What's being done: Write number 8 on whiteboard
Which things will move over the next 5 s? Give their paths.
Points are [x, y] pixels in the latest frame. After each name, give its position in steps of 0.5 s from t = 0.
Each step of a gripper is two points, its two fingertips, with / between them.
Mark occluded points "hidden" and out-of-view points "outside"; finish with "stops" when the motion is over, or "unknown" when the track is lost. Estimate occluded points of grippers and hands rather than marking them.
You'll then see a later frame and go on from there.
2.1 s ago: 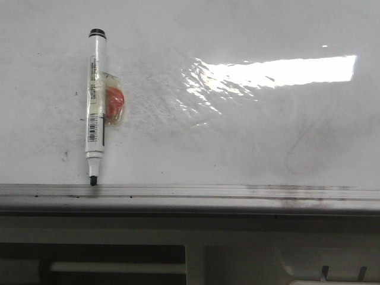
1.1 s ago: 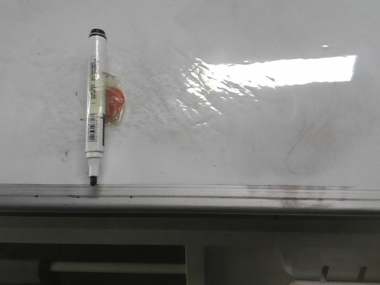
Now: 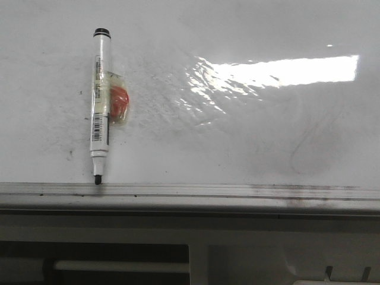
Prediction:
white marker with taped red magnet: [97, 106] [97, 106] [97, 106] [135, 85] [157, 80] [176, 66] [187, 13] hidden hidden hidden [268, 2]
left gripper: outside [64, 112]/[30, 131] [108, 140]/[76, 153] [144, 137]/[125, 135] [149, 149]/[133, 139] [149, 148]/[136, 135] [131, 96]/[114, 97] outside outside outside outside

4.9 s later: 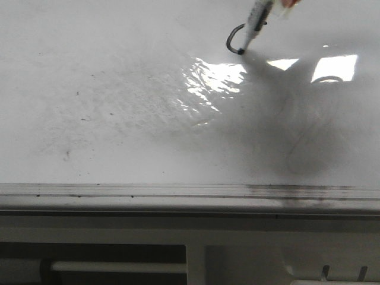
white marker with taped red magnet: [267, 2] [275, 2] [284, 1] [266, 1] [266, 7] [251, 9] [226, 9] [201, 9] [192, 28] [146, 21] [106, 46]
left gripper: outside outside outside outside outside outside outside [229, 84]/[178, 86] [216, 123]/[166, 116] [169, 75]/[145, 80] [128, 89]/[107, 93]

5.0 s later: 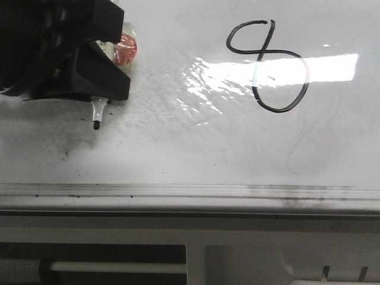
white marker with taped red magnet: [106, 46] [109, 59] [112, 77] stops
left gripper: [128, 89]/[107, 93] [137, 84]/[107, 92] [153, 67]/[103, 84] outside outside outside outside outside outside outside outside

